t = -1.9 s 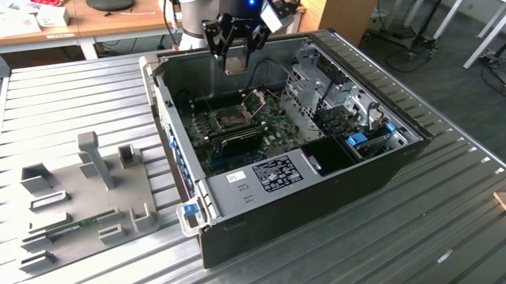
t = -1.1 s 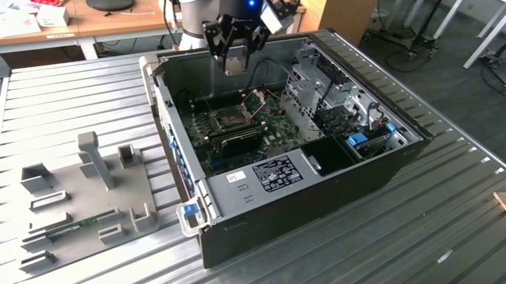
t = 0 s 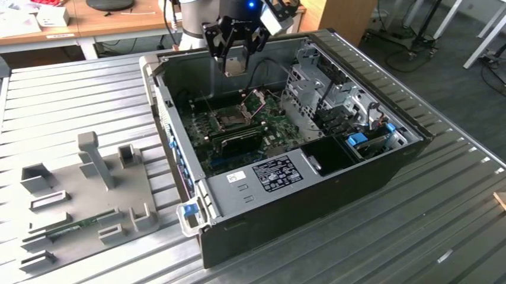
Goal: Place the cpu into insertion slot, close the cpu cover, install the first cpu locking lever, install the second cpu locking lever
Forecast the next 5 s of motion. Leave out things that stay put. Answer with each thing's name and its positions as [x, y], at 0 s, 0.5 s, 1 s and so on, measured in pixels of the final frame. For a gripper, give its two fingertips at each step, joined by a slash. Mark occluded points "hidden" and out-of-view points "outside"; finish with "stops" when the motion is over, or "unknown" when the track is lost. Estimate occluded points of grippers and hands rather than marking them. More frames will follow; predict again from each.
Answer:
square silver CPU: [235, 68] [235, 68] [235, 69] [235, 70] [235, 72] [235, 74] [235, 76] stops

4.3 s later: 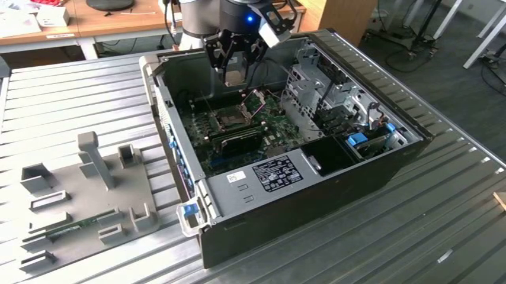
square silver CPU: [235, 78] [235, 79] [235, 79] [235, 80] [235, 81] [234, 84] [234, 86] stops
gripper: [243, 77]/[224, 80] [243, 77]/[224, 81] [243, 77]/[224, 81] [243, 78]/[224, 82] [242, 80]/[224, 83] [242, 81]/[224, 85] [242, 84]/[224, 88] stops

